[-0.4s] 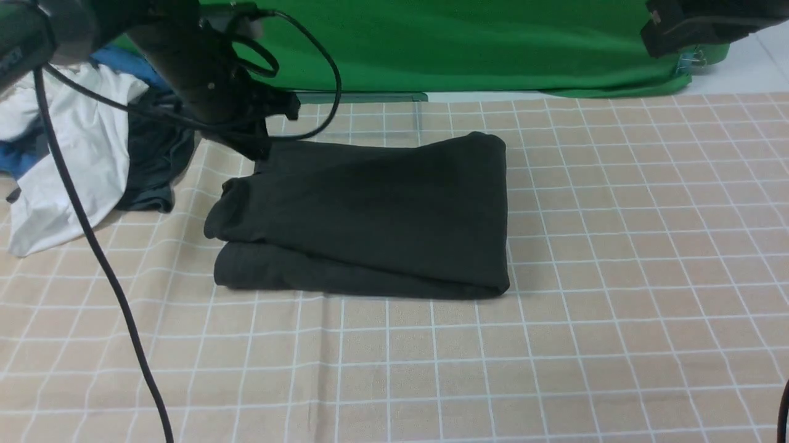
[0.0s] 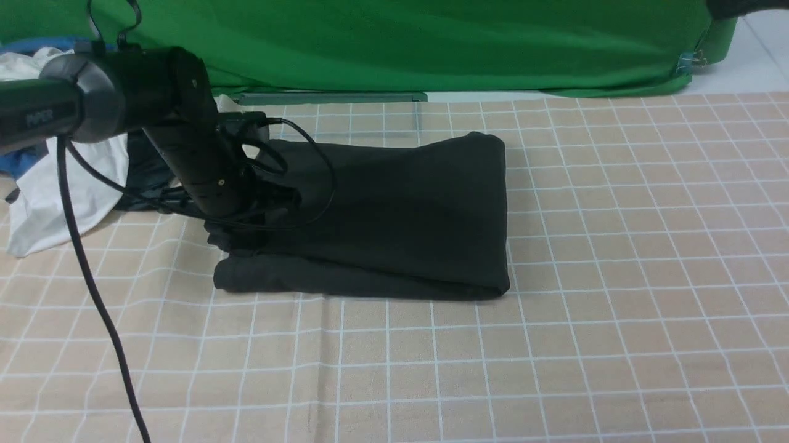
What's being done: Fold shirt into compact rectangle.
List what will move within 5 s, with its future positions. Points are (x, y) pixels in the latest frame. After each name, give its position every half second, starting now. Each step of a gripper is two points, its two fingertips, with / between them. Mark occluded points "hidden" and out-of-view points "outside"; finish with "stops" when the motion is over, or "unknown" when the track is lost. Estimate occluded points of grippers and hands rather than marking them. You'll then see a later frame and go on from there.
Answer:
black folded shirt: (369, 218) (369, 218) (369, 218) (369, 218) (369, 220) (369, 223) (378, 232) (397, 262) (408, 304) (413, 321) (413, 321)
robot's left gripper: (265, 251)/(267, 251) (222, 116)/(223, 116) (215, 227)/(231, 227) (222, 273)/(269, 272) (249, 273)/(253, 273) (240, 258)/(245, 258) (245, 261)/(249, 261) (268, 324)/(273, 324) (253, 385)/(274, 386) (199, 324)/(206, 325) outside
robot's right gripper: outside outside outside (741, 72)/(745, 71) (577, 196)/(593, 195) (485, 261)/(529, 262) (481, 278)/(488, 278) (565, 311)/(572, 310) (591, 353)/(612, 347) outside outside

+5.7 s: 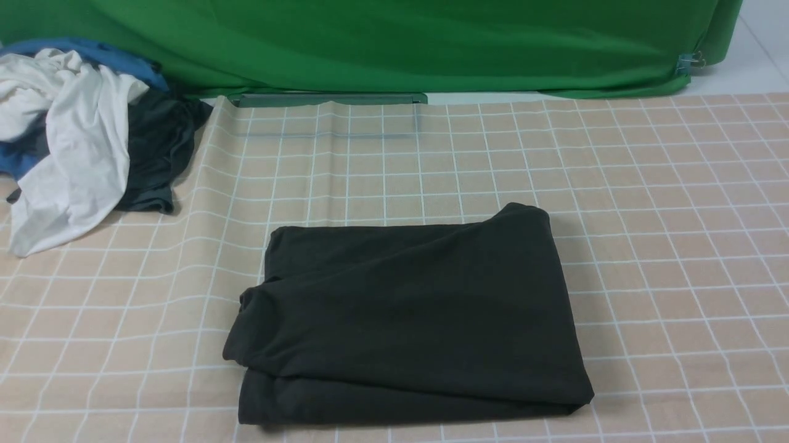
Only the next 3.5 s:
robot's left gripper: outside outside (30, 376)/(33, 376) stops

